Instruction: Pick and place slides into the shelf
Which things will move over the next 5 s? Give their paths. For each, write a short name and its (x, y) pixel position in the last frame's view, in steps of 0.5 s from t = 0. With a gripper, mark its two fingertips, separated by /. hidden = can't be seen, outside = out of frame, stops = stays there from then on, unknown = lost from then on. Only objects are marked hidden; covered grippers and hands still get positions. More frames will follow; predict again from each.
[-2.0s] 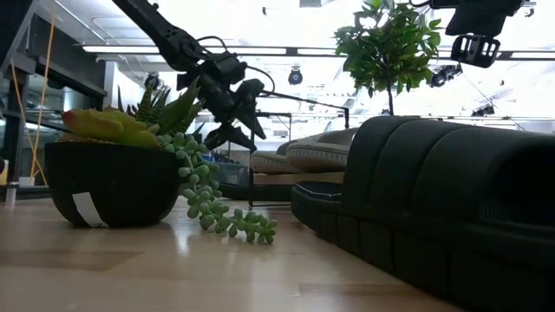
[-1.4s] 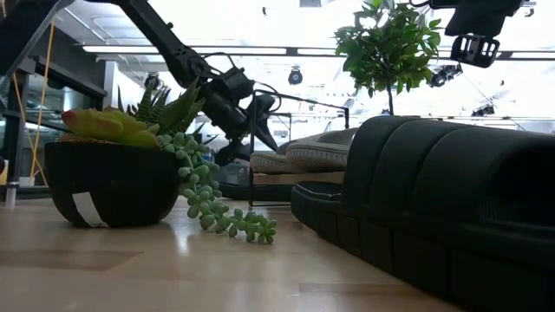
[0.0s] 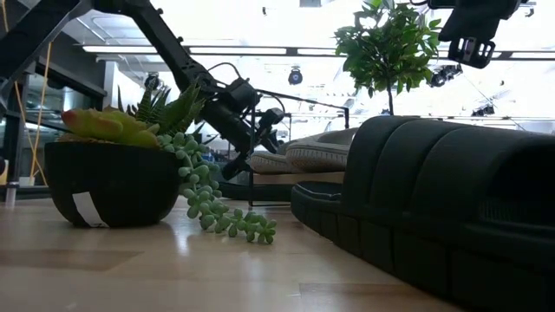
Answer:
black slide sandal: (255, 188) (255, 188) (255, 187) (255, 186) (259, 179) (270, 136) (263, 77) (252, 33) (246, 6) (256, 1) (262, 1)
robot's left gripper: (278, 161)/(289, 148) (282, 166)/(293, 153) (289, 158)/(290, 158) (290, 158)/(290, 157) (294, 151)/(294, 151) (290, 111)/(290, 110) (274, 46)/(274, 46) outside outside outside outside
robot's right gripper: (442, 39)/(442, 39) (444, 41)/(444, 41) (444, 41)/(444, 42) (444, 41)/(444, 42) (444, 41)/(444, 42) (445, 41)/(445, 41) (448, 34)/(448, 34) (464, 15)/(464, 15) outside outside outside

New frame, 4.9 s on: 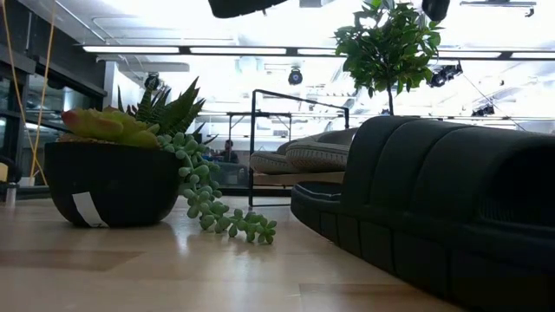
black slide sandal: (258, 0) (276, 3) (279, 2) (336, 14) (392, 26) (435, 23) (470, 8) (470, 8) (466, 13) (473, 24) (476, 38)
robot's right gripper: outside outside outside outside outside (489, 6)/(489, 8) (512, 10)/(512, 11) (514, 19)/(514, 20) (504, 33)/(504, 34) (512, 47)/(512, 48) (513, 57)/(513, 58)

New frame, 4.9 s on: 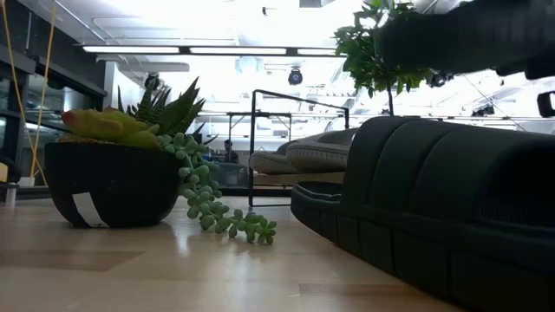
black slide sandal: (473, 35) (490, 50) (494, 69) (475, 58) (473, 50) (505, 71) (527, 78) (532, 73) (548, 120) (548, 136) (542, 144)
robot's right gripper: (509, 57)/(509, 58) (527, 78)/(527, 79) (529, 82)/(529, 82) (510, 78)/(510, 79) (508, 79)/(508, 80) (551, 96)/(552, 97) outside outside outside outside outside

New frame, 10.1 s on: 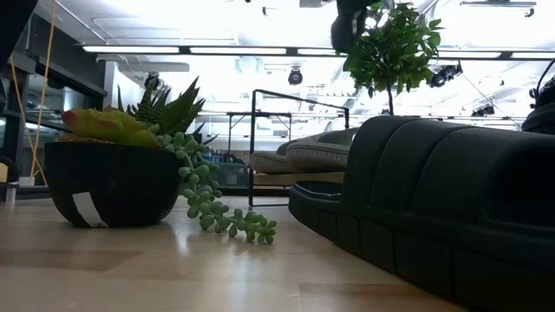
robot's left gripper: outside outside outside (482, 30)/(492, 8) (500, 52)/(512, 31) (496, 58)/(507, 39) (496, 59)/(507, 39) (496, 58)/(507, 38) (495, 59)/(506, 39) (497, 55)/(508, 33) (492, 22)/(499, 5)
robot's right gripper: outside outside outside outside outside outside outside (533, 131)/(552, 155) (528, 121)/(533, 129) (532, 127)/(532, 127) (526, 134)/(526, 134)

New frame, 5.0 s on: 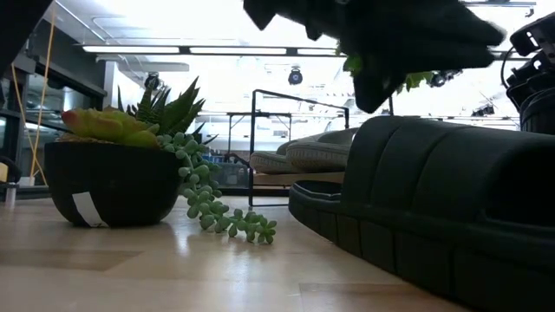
black slide sandal: (549, 140) (549, 140) (548, 140) (533, 139) stops
robot's left gripper: (492, 22)/(499, 5) (360, 32)/(360, 32) (327, 18)/(327, 18) (315, 24)/(315, 24) (314, 25)/(314, 25) outside outside outside (413, 55)/outside (414, 94)/(432, 46) (428, 107)/(450, 50)
robot's right gripper: (526, 134)/(526, 134) (525, 138)/(525, 138) (528, 148)/(528, 148) outside outside (537, 137)/(537, 137) (526, 112)/(529, 122) (526, 110)/(529, 121) (528, 102)/(531, 113) (529, 98)/(531, 110) (525, 100)/(527, 112)

